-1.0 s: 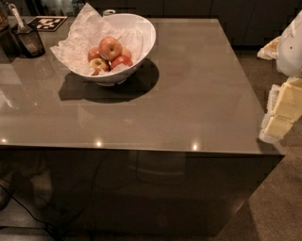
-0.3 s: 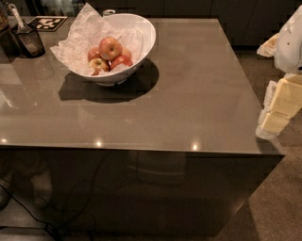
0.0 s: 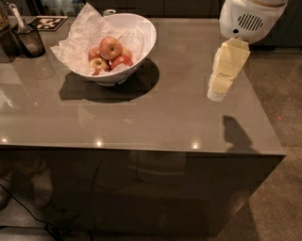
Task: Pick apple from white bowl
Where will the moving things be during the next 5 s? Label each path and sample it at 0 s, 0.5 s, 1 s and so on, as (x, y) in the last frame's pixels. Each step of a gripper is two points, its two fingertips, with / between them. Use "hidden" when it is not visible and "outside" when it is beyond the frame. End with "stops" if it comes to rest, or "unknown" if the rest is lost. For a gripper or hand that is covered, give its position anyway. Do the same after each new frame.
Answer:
robot gripper: (215, 98)/(212, 87) (200, 88)/(198, 78) (167, 64)/(165, 55) (164, 56)/(164, 48) (151, 53)/(152, 45) (135, 47)/(137, 40) (125, 40)/(127, 32) (117, 38)/(120, 31) (111, 34)/(115, 28) (108, 39)/(112, 32) (104, 44)/(108, 36)

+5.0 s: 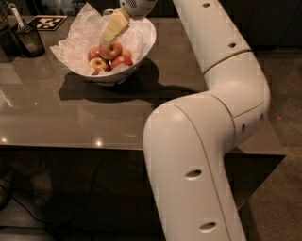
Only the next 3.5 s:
red apple with sticker: (110, 48) (111, 49) (110, 49) (110, 49) (110, 49) (110, 47) (109, 42) (103, 31)
robot gripper: (104, 44)/(108, 36) (99, 52)/(104, 43) (94, 54)/(99, 45) (95, 56)/(102, 45) (99, 55)/(106, 45) (101, 52)/(108, 43) (100, 47)/(106, 38) (93, 35)/(100, 26)

